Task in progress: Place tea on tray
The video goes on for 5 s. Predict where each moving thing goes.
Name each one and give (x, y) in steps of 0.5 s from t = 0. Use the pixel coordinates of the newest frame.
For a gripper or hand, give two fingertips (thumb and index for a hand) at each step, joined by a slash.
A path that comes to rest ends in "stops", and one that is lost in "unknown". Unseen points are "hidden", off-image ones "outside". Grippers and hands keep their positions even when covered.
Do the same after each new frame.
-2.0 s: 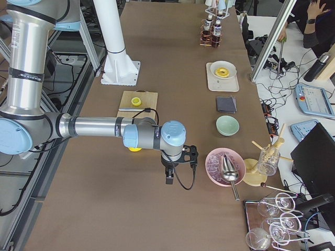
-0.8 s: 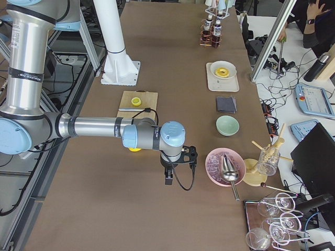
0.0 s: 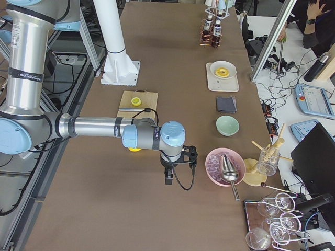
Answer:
hand on the right: (330, 10)/(325, 4) (311, 17)/(306, 15) (291, 24)/(286, 26) (288, 24)/(284, 27) stops
robot's left gripper: outside outside outside (204, 0)/(203, 4) (208, 10)/(207, 15) (211, 14)/(210, 18) (211, 16)/(210, 20) stops
robot's right gripper: (169, 162)/(168, 181) (169, 162)/(168, 181) (174, 157)/(175, 176) (179, 154)/(182, 172) stops

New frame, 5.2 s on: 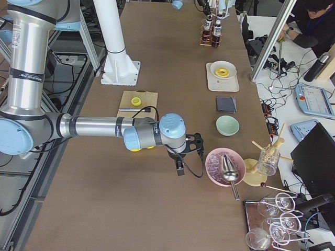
tea bottle with white cap: (207, 29) (207, 20) (206, 13) (204, 17) (201, 22) (193, 38) (185, 55) (180, 65) stops
hand on the right: (287, 24)/(283, 26) (287, 24)/(283, 26) (287, 24)/(283, 26) (288, 23)/(284, 26) (289, 23)/(284, 25) (289, 23)/(285, 25) (289, 23)/(285, 24) (290, 23)/(286, 24) (290, 23)/(286, 24) (292, 24)/(287, 24) (295, 25)/(288, 23)
robot's left gripper: (210, 18)/(210, 20) (211, 13)/(211, 15) outside/(210, 1) outside (205, 10)/(203, 12) (194, 34)/(192, 35) (185, 51)/(182, 53) (181, 55)/(179, 57) (182, 54)/(179, 56) (186, 44)/(178, 50) (195, 25)/(188, 29)

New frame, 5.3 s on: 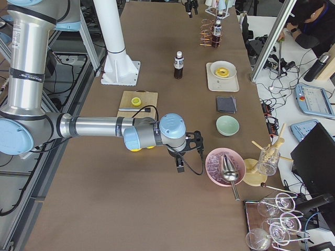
robot's left gripper: (195, 13)/(190, 16) outside/(190, 4) outside outside stops
robot's right gripper: (178, 150)/(181, 168) (178, 149)/(181, 167) (178, 149)/(181, 167) (178, 149)/(182, 167) (183, 139)/(185, 157) (188, 125)/(192, 143) (192, 90)/(198, 106) (197, 59)/(199, 73) (188, 44)/(189, 54) (183, 45)/(183, 54) (181, 48)/(181, 56)

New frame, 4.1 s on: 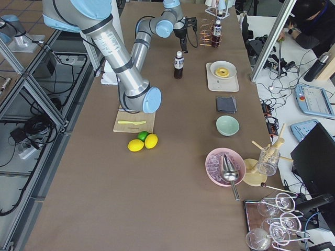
tea bottle with white cap: (178, 66) (178, 66) (178, 66) (178, 66) (178, 66) (179, 66) (186, 64) (195, 64) (205, 67) (218, 71) (224, 74)
robot's right gripper: (186, 43)/(187, 53) (182, 46)/(183, 54) (181, 49)/(181, 57) (179, 52)/(179, 57) (178, 52)/(179, 58) (179, 53)/(179, 56) (183, 51)/(184, 54) (197, 50)/(197, 53) (215, 55)/(216, 58) (225, 59)/(226, 62) (228, 61)/(228, 64)

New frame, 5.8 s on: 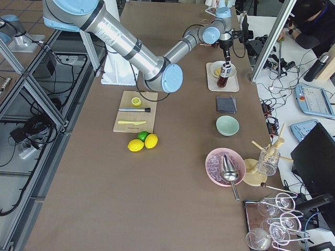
robot's right gripper: (226, 62)/(227, 65) (226, 62)/(227, 65) (227, 58)/(229, 65) (230, 54)/(232, 64) (217, 76)/(220, 87) (201, 112)/(206, 124) (190, 141)/(195, 155) (180, 162)/(184, 180) (175, 168)/(178, 186) stops

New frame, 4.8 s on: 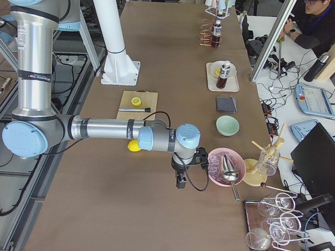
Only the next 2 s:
hand on the right: (292, 22)/(288, 19) (290, 23)/(287, 21) (289, 23)/(285, 23) stops

